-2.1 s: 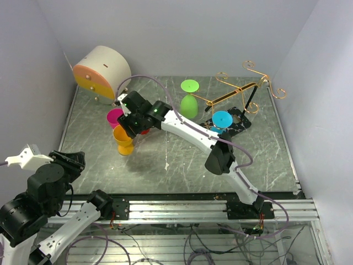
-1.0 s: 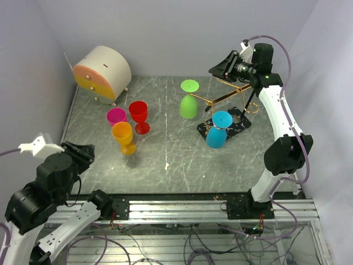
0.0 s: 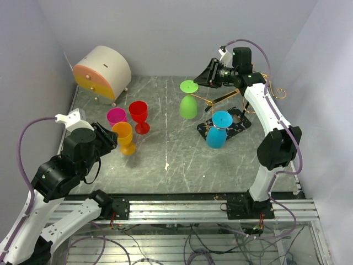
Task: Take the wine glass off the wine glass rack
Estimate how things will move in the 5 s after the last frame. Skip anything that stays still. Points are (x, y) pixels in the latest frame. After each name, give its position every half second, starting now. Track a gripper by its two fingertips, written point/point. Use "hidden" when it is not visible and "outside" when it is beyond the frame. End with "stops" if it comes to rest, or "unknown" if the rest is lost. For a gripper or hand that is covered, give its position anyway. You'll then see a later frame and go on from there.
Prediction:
green plastic wine glass: (189, 101) (191, 100) (192, 99) (194, 98) (195, 96) (197, 96) (201, 95) (191, 96) (182, 97) (174, 108) (171, 119)
robot's left gripper: (109, 137)/(117, 134) (111, 140)/(118, 136) (112, 141)/(118, 137) (111, 141)/(118, 138) (112, 142)/(118, 139) (112, 142)/(118, 139) (112, 142)/(119, 138) (114, 142)/(122, 138) (121, 146)/(128, 140) (138, 147)/(143, 140) (147, 153)/(150, 145)
robot's right gripper: (194, 81)/(197, 83) (193, 82)/(196, 84) (190, 81)/(193, 82) (191, 82)/(192, 82) (190, 86)/(191, 86) (195, 86)/(195, 86) (205, 81)/(205, 81) (194, 66)/(195, 66) (176, 98)/(176, 97) (164, 142)/(164, 141) (157, 147)/(157, 146)

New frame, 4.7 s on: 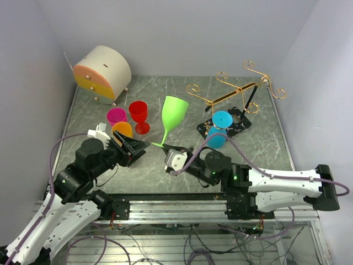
green plastic wine glass: (172, 118) (171, 120) (167, 125) (167, 128) (161, 133) (143, 142) (132, 148) (133, 147) (134, 145) (138, 141) (145, 132)
orange plastic wine glass: (124, 137) (124, 137) (124, 137) (124, 137) (124, 137) (124, 137) (124, 137) (124, 137) (124, 137) (118, 136) (107, 133)
robot's left gripper: (145, 151)/(148, 143) (145, 153)/(148, 145) (144, 151)/(146, 143) (148, 151)/(149, 146) (148, 149)/(148, 149) (121, 156)/(121, 156) (110, 161)/(110, 161) (111, 160)/(111, 160) (111, 158)/(111, 158) (102, 155)/(105, 152) (81, 149)/(85, 145)
robot's right gripper: (162, 145)/(162, 144) (158, 148)/(158, 147) (156, 153)/(156, 152) (152, 155)/(152, 154) (152, 161)/(155, 154) (175, 149)/(179, 143) (157, 110)/(164, 101) (147, 130)/(149, 122) (143, 134)/(144, 131) (146, 125)/(147, 125) (153, 121)/(154, 121)

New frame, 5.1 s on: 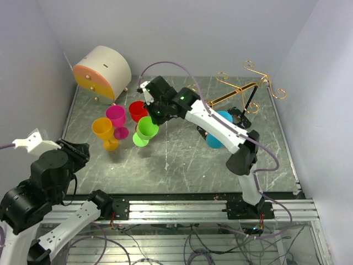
robot's left gripper: (82, 148)/(87, 144) (87, 147)/(92, 144) (89, 148)/(94, 145) (95, 148)/(100, 145) (111, 140)/(116, 137) (149, 121)/(156, 120) (154, 118)/(160, 118) (151, 124)/(157, 123) (147, 127)/(153, 126) (146, 128)/(152, 128) (147, 130)/(153, 129)
robot's right gripper: (154, 123)/(154, 122) (154, 124)/(155, 124) (149, 128)/(151, 126) (158, 110)/(165, 105) (205, 115)/(216, 114) (227, 72)/(236, 74) (253, 90)/(257, 92) (226, 112)/(230, 114) (229, 113)/(233, 115) (226, 114)/(229, 116) (224, 115)/(225, 115)

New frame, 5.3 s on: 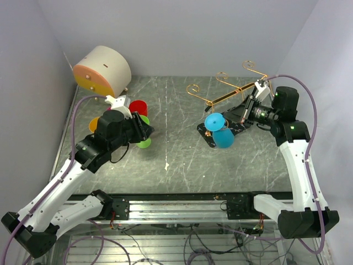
blue plastic wine glass: (220, 130) (218, 131) (219, 129) (219, 125) (224, 114) (229, 100) (213, 84) (182, 68) (160, 102) (153, 116) (151, 122)
robot's left gripper: (147, 130)/(153, 129) (147, 131)/(153, 130) (147, 132)/(152, 131) (146, 132)/(152, 131) (146, 132)/(152, 131) (146, 132)/(152, 131) (145, 132)/(151, 130) (133, 136)/(139, 134) (117, 137)/(123, 132) (131, 147)/(135, 140) (137, 148)/(140, 142)
robot's right gripper: (224, 115)/(224, 115) (221, 117)/(223, 117) (220, 119)/(221, 119) (219, 118)/(219, 118) (226, 105)/(226, 106) (232, 93)/(233, 93) (228, 75)/(228, 75) (175, 76)/(176, 76) (154, 128)/(154, 127) (145, 146)/(145, 145) (142, 151)/(142, 150)

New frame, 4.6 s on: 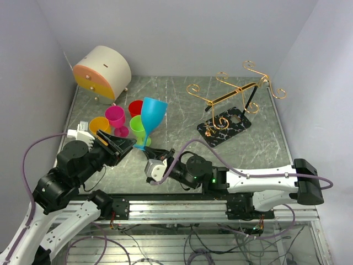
blue plastic wine glass: (151, 120) (152, 124) (154, 135) (138, 144) (134, 150) (133, 150) (133, 148) (126, 141) (127, 146) (127, 151) (125, 145)
robot's left gripper: (132, 147)/(135, 140) (140, 149)/(142, 143) (136, 148)/(136, 148) (121, 159)/(121, 159) (114, 162)/(114, 162) (114, 161)/(114, 161) (97, 156)/(100, 152) (82, 128)/(89, 125) (102, 111)/(110, 108) stops
robot's right gripper: (143, 148)/(143, 147) (141, 152)/(141, 151) (146, 163)/(148, 156) (165, 129)/(169, 123) (149, 132)/(152, 124) (143, 143)/(145, 136) (140, 138)/(140, 137) (131, 135)/(132, 134) (134, 141)/(135, 140) (132, 144)/(134, 142) (132, 137)/(137, 132)

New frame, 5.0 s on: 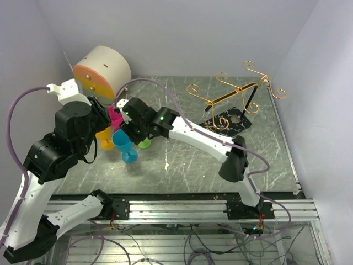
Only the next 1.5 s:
robot's left gripper: (100, 112)/(108, 109) (111, 110)/(119, 108) (121, 94)/(128, 93) (111, 103)/(118, 101)
robot's right gripper: (132, 140)/(136, 135) (158, 116)/(168, 109) (206, 78)/(218, 77) (228, 90)/(245, 92)

